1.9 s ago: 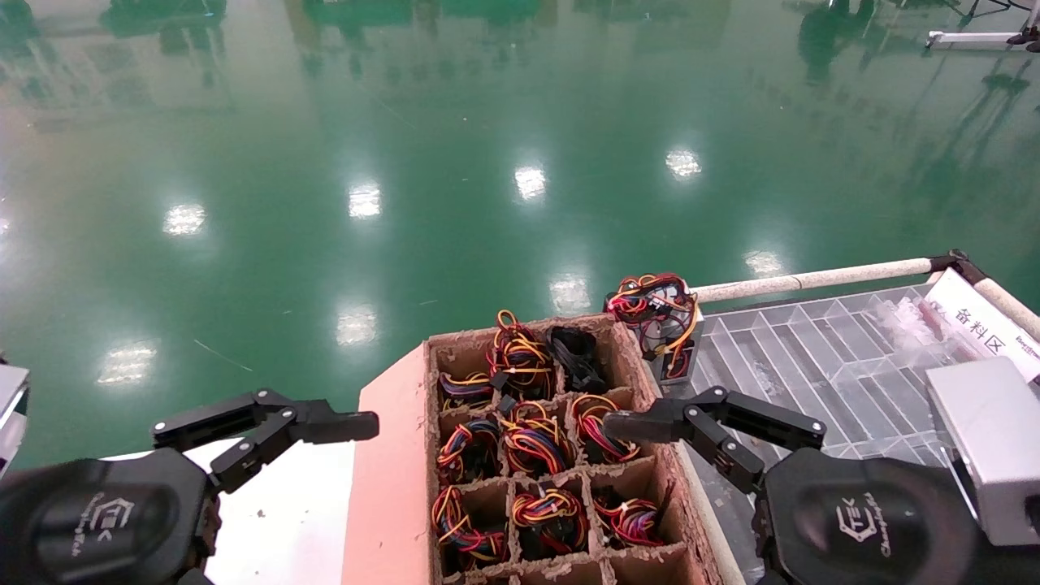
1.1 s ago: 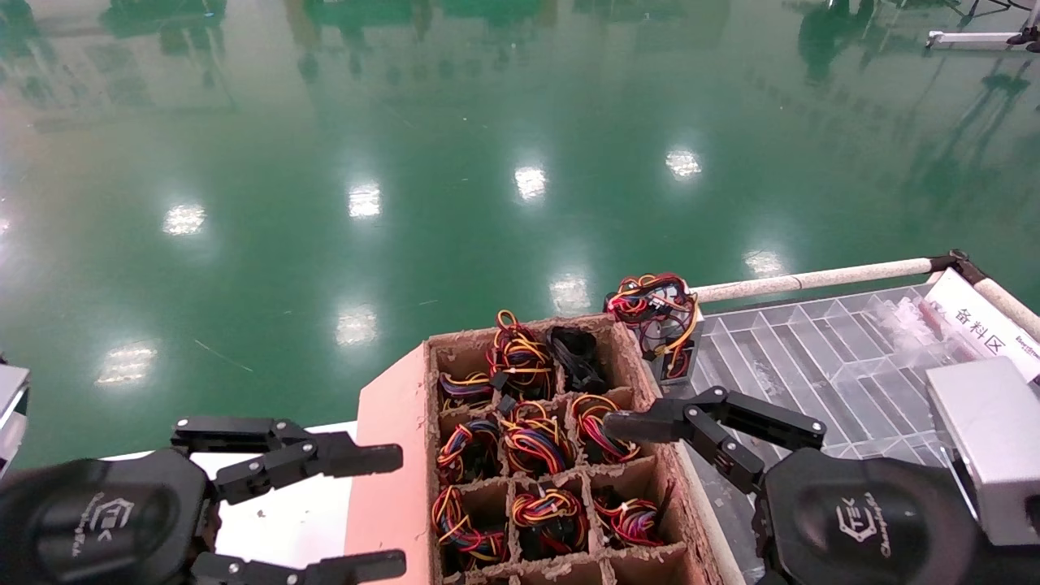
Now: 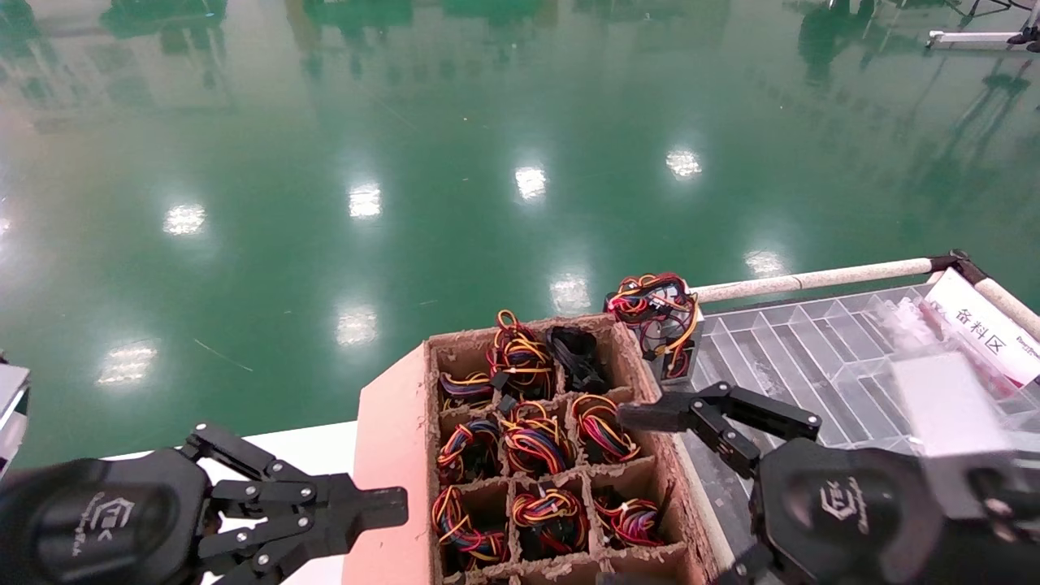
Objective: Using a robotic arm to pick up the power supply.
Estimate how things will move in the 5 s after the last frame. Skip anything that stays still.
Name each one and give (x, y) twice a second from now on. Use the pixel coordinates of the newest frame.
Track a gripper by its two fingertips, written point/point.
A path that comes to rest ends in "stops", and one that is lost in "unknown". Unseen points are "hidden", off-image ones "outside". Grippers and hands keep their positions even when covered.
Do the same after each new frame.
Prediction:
grey power supply with coloured cables: (627, 525) (627, 525) (627, 525) (627, 525) (627, 525) (627, 528) (626, 521) (627, 460) (617, 348) (705, 303) (764, 351)
robot's left gripper: (404, 507)/(404, 498) (403, 517)/(403, 488) (396, 553)/(396, 460) outside/(380, 433) outside/(373, 424) stops
robot's right gripper: (619, 577)/(626, 449) (622, 557)/(639, 467) (613, 563)/(634, 484) (614, 553)/(635, 486) (618, 538)/(632, 497) (628, 527)/(633, 513) (633, 494)/(635, 489) (632, 392)/(634, 388) (641, 252)/(643, 248) (727, 196)/(730, 191) (784, 268)/(786, 263)

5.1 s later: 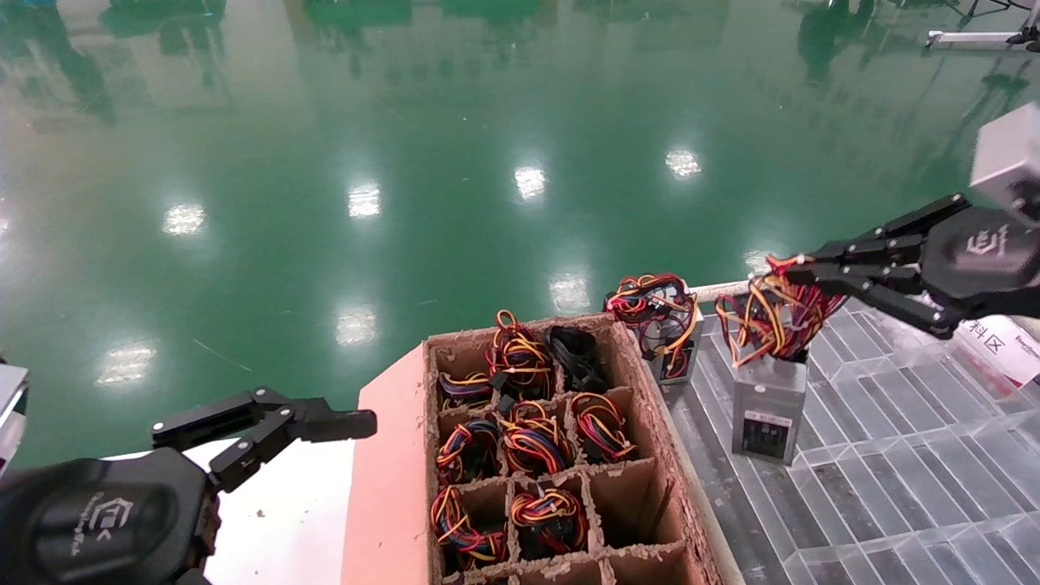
grey power supply with coloured cables: (774, 364) (728, 385) (699, 367) (689, 374) (696, 381) (703, 389) (706, 395) stops
robot's right gripper: (782, 280)/(783, 276) (744, 304)/(744, 299) (701, 302)/(702, 297) (681, 309)/(681, 305) (688, 324)/(688, 320) (710, 340)/(710, 335) (710, 343)/(712, 331) (711, 334)/(722, 297) (697, 342)/(716, 284) (666, 369)/(687, 299) (641, 413)/(659, 331)

